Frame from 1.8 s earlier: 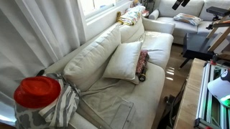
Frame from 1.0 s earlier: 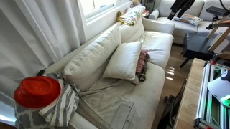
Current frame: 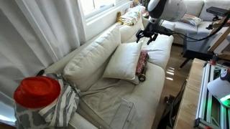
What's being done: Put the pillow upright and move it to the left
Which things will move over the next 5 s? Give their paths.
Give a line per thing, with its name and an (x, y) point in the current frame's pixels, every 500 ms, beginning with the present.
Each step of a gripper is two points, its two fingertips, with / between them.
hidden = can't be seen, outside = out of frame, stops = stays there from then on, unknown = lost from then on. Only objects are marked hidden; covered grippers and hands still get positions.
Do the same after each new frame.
cream square pillow: (124, 61) (124, 61) (124, 61) (124, 61) (124, 61) (124, 61) (123, 61) (123, 60) (122, 60) (121, 63) (117, 65)
gripper: (147, 44)/(137, 43) (140, 53)/(131, 51) (140, 54)/(131, 52) (141, 60)/(133, 58) (139, 63)/(132, 60) (135, 62)/(130, 60) (132, 61)/(130, 60) (131, 56)/(129, 55) (129, 49)/(127, 48) (127, 51)/(125, 50) (120, 54)/(118, 53)

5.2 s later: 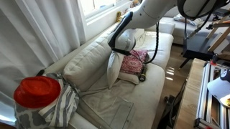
cream square pillow: (115, 65) (110, 65) (109, 64) (109, 63) (109, 63) stops
gripper: (115, 53)/(113, 52) (109, 55)/(104, 52) (109, 53)/(101, 49) (109, 51)/(102, 46) (111, 47)/(104, 41) (112, 45)/(105, 40) (119, 40)/(113, 34) (121, 39)/(116, 33) (120, 39)/(116, 33) (123, 40)/(121, 34) (121, 42)/(119, 37)

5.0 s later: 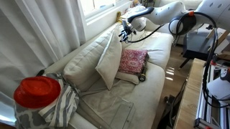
cream square pillow: (110, 61) (110, 61) (109, 61) (109, 61) (107, 61) (105, 62) (103, 62) (100, 63) (99, 64) (95, 67) (87, 74)
gripper: (121, 42)/(119, 37) (119, 42)/(118, 37) (118, 44)/(118, 41) (118, 43)/(118, 43) (116, 42)/(116, 42) (112, 42)/(112, 42) (108, 41)/(108, 41) (103, 44)/(103, 43) (102, 44)/(102, 43) (95, 47)/(94, 47) (84, 60)/(84, 60)

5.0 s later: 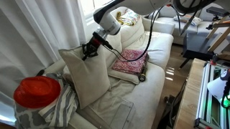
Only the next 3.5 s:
cream square pillow: (87, 74) (83, 76) (80, 76) stops
gripper: (84, 60)/(84, 60) (78, 67)/(77, 67) (74, 69)/(72, 69) (76, 69)/(68, 68) (86, 59)/(74, 56) (101, 42)/(91, 38) (110, 26)/(101, 20) (120, 16)/(111, 9)

